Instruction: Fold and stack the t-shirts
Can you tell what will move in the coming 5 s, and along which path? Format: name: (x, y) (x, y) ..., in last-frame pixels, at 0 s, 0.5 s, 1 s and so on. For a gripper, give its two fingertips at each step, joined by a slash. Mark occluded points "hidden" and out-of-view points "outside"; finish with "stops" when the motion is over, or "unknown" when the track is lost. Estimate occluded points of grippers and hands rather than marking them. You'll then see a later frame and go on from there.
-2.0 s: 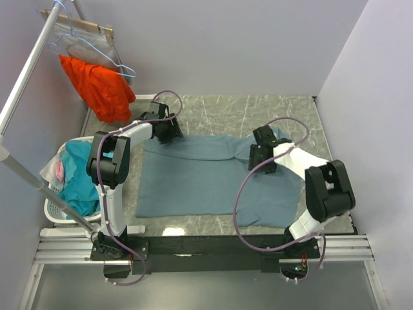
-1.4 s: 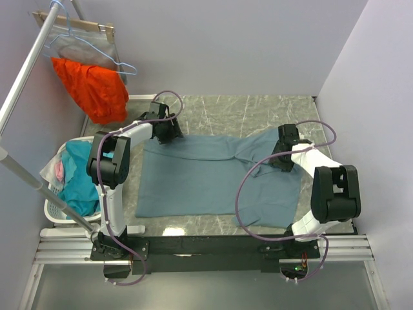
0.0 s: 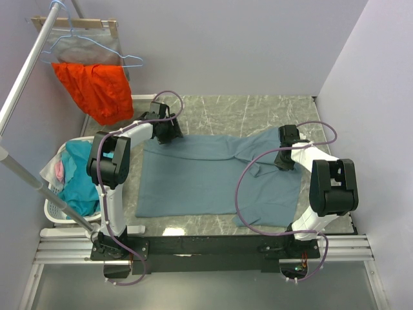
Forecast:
blue-grey t-shirt: (221, 177) (221, 177) (221, 177) (221, 177) (221, 177) (221, 177) (221, 176) (221, 172) (219, 160) stops
robot's left gripper: (170, 141)/(182, 137) (170, 142)/(182, 137) (170, 141)/(182, 137) (170, 142)/(182, 137) (170, 142)/(182, 137) (170, 141)/(182, 137) (161, 143)/(175, 137) (155, 146)/(169, 140) (154, 130)/(167, 125) (155, 129)/(170, 124) (145, 187)/(158, 177)
robot's right gripper: (282, 168)/(282, 169) (280, 167)/(286, 170) (279, 165)/(281, 166) (280, 165)/(280, 165) (282, 159)/(282, 159) (285, 170)/(293, 173) (267, 138)/(277, 142) (260, 137)/(269, 141) (259, 124)/(268, 128) (278, 119)/(292, 127) (273, 175)/(287, 185)

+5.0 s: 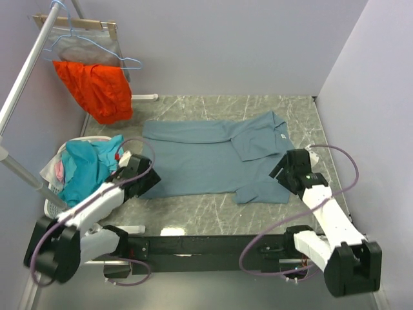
robot's left gripper: (145, 188)/(157, 178) (136, 203)/(146, 190) (148, 187)/(148, 187) (147, 191)/(147, 191) (150, 187)/(150, 187) (152, 184)/(152, 184) (153, 183)/(154, 183) (154, 182)/(154, 182) (149, 188)/(149, 188) (145, 191)/(145, 191) (145, 181)/(145, 181)
robot's right gripper: (273, 175)/(287, 185) (267, 185)/(281, 196) (266, 194)/(279, 206) (271, 199)/(271, 199) (264, 162)/(264, 162) (264, 146)/(280, 154) (257, 174)/(270, 182) (260, 177)/(260, 177) (264, 184)/(264, 184) (268, 202)/(268, 202) (270, 186)/(270, 186)

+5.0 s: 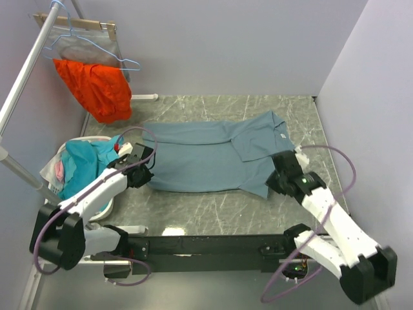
blue-grey t-shirt: (219, 156) (220, 149) (220, 146) stops
robot's left gripper: (145, 180)/(145, 180) (144, 168)/(144, 168) (138, 159)/(153, 151) (137, 146)/(155, 134) (159, 157)/(176, 148) stops
robot's right gripper: (269, 184)/(269, 184) (272, 163)/(272, 163) (268, 144)/(272, 147) (270, 139)/(285, 147) (258, 149)/(270, 156) (259, 147)/(259, 147) (247, 127)/(255, 131) (279, 135)/(291, 143) (278, 146)/(287, 153) (279, 150)/(279, 151) (281, 137)/(281, 137)

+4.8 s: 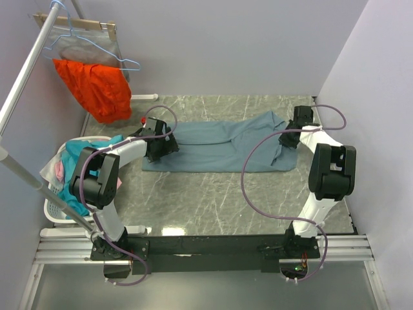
robot's left gripper: (159, 159)/(177, 150) (159, 159)/(177, 151) (159, 159)/(177, 151) (159, 159)/(177, 151) (159, 159)/(177, 151) (159, 159)/(177, 151) (159, 158)/(178, 151) (159, 158)/(177, 151) (159, 158)/(178, 151) (144, 154)/(163, 144) (145, 157)/(163, 147)
robot's right gripper: (282, 144)/(282, 144) (276, 123)/(276, 123) (280, 126)/(289, 132) (242, 121)/(251, 123) (244, 133)/(251, 133) (243, 134)/(251, 134) (246, 136)/(246, 136) (248, 131)/(248, 131) (237, 124)/(241, 124) (249, 135)/(263, 137) (251, 135)/(264, 138)

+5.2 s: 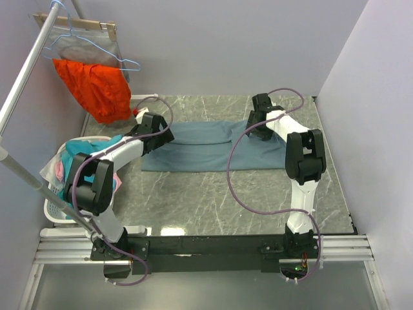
blue-grey t-shirt: (219, 145) (220, 147) (219, 164) (216, 177) (214, 181) (209, 173) (205, 162) (206, 157) stops
robot's left gripper: (151, 147)/(170, 138) (161, 166)/(179, 158) (204, 219)/(224, 220) (195, 160)/(218, 159) (233, 132)/(250, 138) (225, 129)/(235, 128) (200, 115)/(209, 110) (191, 110)/(201, 104) (188, 103)/(197, 95) (176, 139)/(193, 131) (167, 190)/(184, 181)
robot's right gripper: (250, 136)/(263, 140) (249, 137)/(262, 140) (233, 127)/(247, 128) (258, 99)/(275, 103) (258, 147)/(275, 152) (218, 177)/(234, 177) (206, 199)/(223, 197) (224, 193)/(242, 191) (232, 173)/(253, 172) (243, 182)/(262, 186) (238, 192)/(255, 196)

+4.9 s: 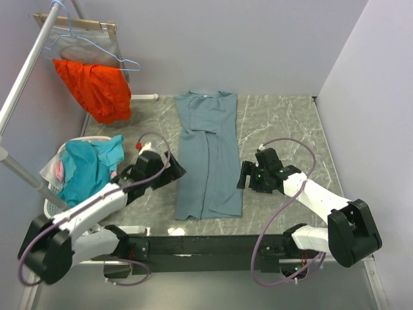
blue-grey t-shirt: (208, 156) (209, 156) (210, 156) (210, 158) (210, 159) (210, 159) (210, 151) (209, 139) (210, 135) stops
robot's left gripper: (167, 180)/(185, 171) (174, 210)/(191, 200) (180, 217)/(193, 209) (179, 219)/(179, 219) (176, 221)/(189, 213) (183, 220)/(183, 220) (186, 199)/(186, 199) (182, 159)/(182, 159) (185, 145)/(186, 145) (171, 137)/(190, 130) (188, 148)/(205, 143)
robot's right gripper: (238, 186)/(255, 190) (235, 194)/(251, 198) (236, 203)/(240, 204) (244, 205)/(244, 205) (240, 208)/(248, 212) (239, 212)/(239, 212) (234, 193)/(234, 193) (231, 154)/(231, 154) (234, 146)/(234, 146) (231, 133)/(242, 137) (219, 143)/(230, 145)

